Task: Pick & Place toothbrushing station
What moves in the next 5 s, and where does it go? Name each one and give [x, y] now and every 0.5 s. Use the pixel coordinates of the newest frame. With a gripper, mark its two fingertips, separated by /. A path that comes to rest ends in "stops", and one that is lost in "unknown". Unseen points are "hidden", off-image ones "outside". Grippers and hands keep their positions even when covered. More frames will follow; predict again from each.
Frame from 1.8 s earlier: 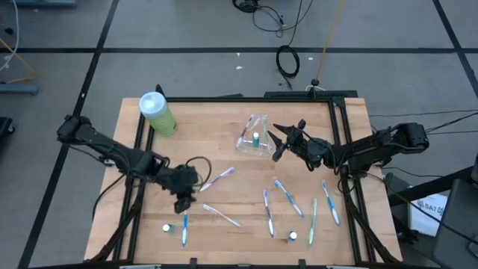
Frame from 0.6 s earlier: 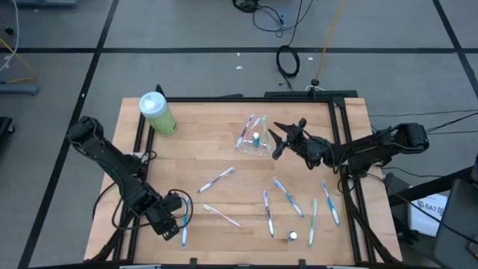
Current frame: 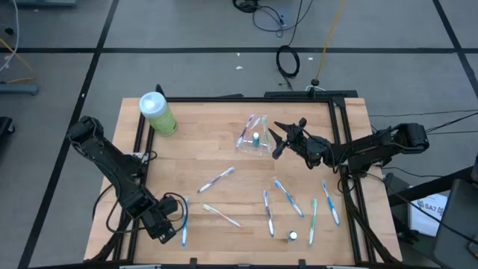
teal toothpaste tube: hidden hidden hidden [171, 228] [194, 210] [231, 166] [251, 143] stops
blue and white toothbrush: [184, 223] [184, 223] [184, 223] [184, 223] [204, 217] stops
robot's left gripper: [163, 225]/[167, 232] [162, 224]/[166, 231] [163, 224]/[166, 231] [165, 225]/[167, 229] [189, 205]/[190, 210] [223, 162]/[223, 168] [246, 138]/[245, 143] [246, 136]/[244, 140] [246, 134]/[243, 142] [247, 134]/[244, 143] [233, 126]/[232, 135]
robot's right gripper: [269, 128]/[274, 123] [269, 128]/[274, 123] [269, 128]/[274, 123] [269, 128]/[274, 123] [269, 126]/[274, 121] [266, 128]/[271, 122] [268, 127]/[274, 121] [270, 127]/[275, 122] [270, 127]/[275, 122] [270, 127]/[275, 122] [264, 140]/[267, 134]

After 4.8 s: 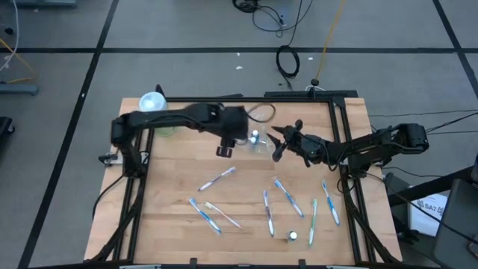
blue and white toothbrush: [289, 198] [289, 198] [289, 198] [289, 198] [289, 198] [292, 197] [292, 194] [291, 188] [263, 156] [260, 125] [262, 123]
robot's left gripper: [237, 131]/[236, 140] [224, 133]/[223, 142] [230, 143]/[230, 153] [231, 145]/[230, 154] [230, 145]/[229, 155] [230, 146]/[229, 155] [230, 146]/[229, 155] [229, 147]/[228, 157] [212, 148]/[210, 159] stops
robot's right gripper: [267, 133]/[271, 128] [261, 158]/[262, 152] [264, 172]/[265, 164] [274, 174]/[277, 167] [280, 186]/[283, 180] [280, 189]/[282, 183] [282, 187]/[284, 183] [279, 182]/[280, 182] [255, 155]/[255, 154] [258, 119]/[258, 119] [258, 119]/[258, 118]

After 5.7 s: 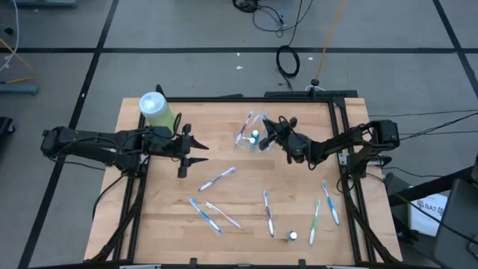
purple and white toothbrush: [217, 179] [217, 179] [217, 179] [217, 179] [217, 179] [217, 179] [217, 179] [217, 175] [222, 169] [232, 137] [229, 117]
robot's left gripper: [209, 149]/[208, 159] [209, 149]/[208, 159] [209, 149]/[208, 159] [207, 155]/[207, 164] [217, 164]/[218, 173] [225, 168]/[227, 176] [224, 171]/[226, 178] [225, 169]/[226, 172] [229, 166]/[229, 166] [233, 135]/[233, 136] [231, 113]/[231, 113]
robot's right gripper: [264, 120]/[264, 120] [263, 124]/[266, 122] [264, 119]/[271, 114] [262, 142]/[267, 135] [257, 143]/[260, 135] [257, 138]/[261, 130] stops

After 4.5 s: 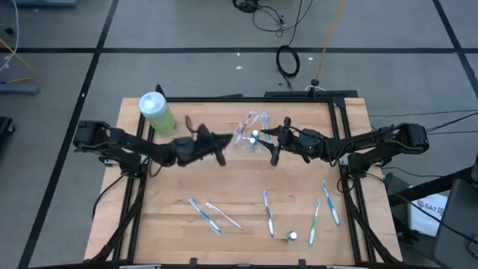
purple and white toothbrush: [232, 137] [229, 117] [251, 115] [252, 123] [249, 129] stops
robot's left gripper: [233, 135]/[233, 136] [231, 113]/[231, 113] [252, 112]/[252, 112] [253, 120]/[253, 120] [249, 125]/[250, 125] [249, 125]/[250, 127] [245, 121]/[250, 126] [239, 135]/[243, 141] [227, 156]/[229, 163] stops
robot's right gripper: [257, 139]/[261, 131] [257, 139]/[260, 131] [257, 139]/[260, 131] [258, 141]/[261, 133] [258, 141]/[261, 134] [258, 141]/[261, 134] [258, 142]/[261, 134] [258, 142]/[261, 134] [256, 157]/[256, 148] [271, 214]/[266, 205] [293, 242]/[285, 234]

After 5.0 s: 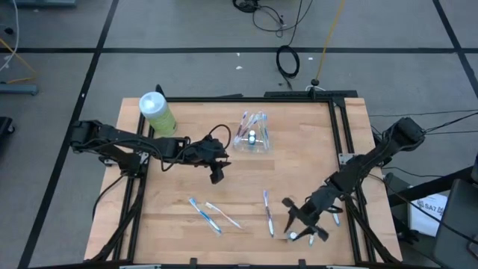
robot's right gripper: [293, 242]/[285, 234] [300, 239]/[292, 232] [295, 247]/[287, 240] [296, 246]/[287, 240] [297, 245]/[288, 238] [297, 246]/[288, 240] [293, 245]/[285, 239] [282, 235]/[281, 234] [278, 231]/[274, 225] [292, 230]/[288, 220] [302, 230]/[295, 221]

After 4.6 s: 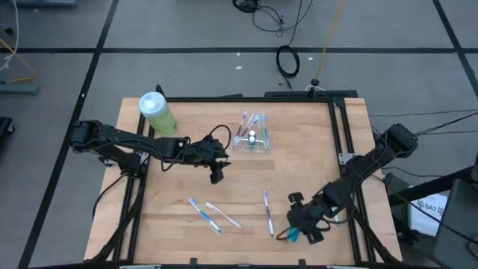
teal toothpaste tube: [295, 232] [295, 232] [294, 232] [294, 232] [290, 226] [279, 206] [266, 183] [257, 175] stops
robot's left gripper: [229, 157]/[231, 163] [229, 157]/[231, 163] [229, 157]/[231, 163] [229, 157]/[230, 163] [229, 157]/[230, 163] [232, 156]/[234, 162] [238, 158]/[239, 164] [250, 166]/[251, 171] [252, 170]/[252, 175] [249, 164]/[250, 171] [250, 165]/[252, 173]
robot's right gripper: [296, 232]/[292, 221] [301, 230]/[294, 221] [300, 230]/[293, 222] [299, 229]/[293, 222] [297, 226]/[292, 219] [287, 210]/[282, 204] [269, 177]/[265, 174] [262, 170]/[259, 167] [259, 170]/[256, 167] [259, 169]/[256, 166] [257, 167]/[253, 164]

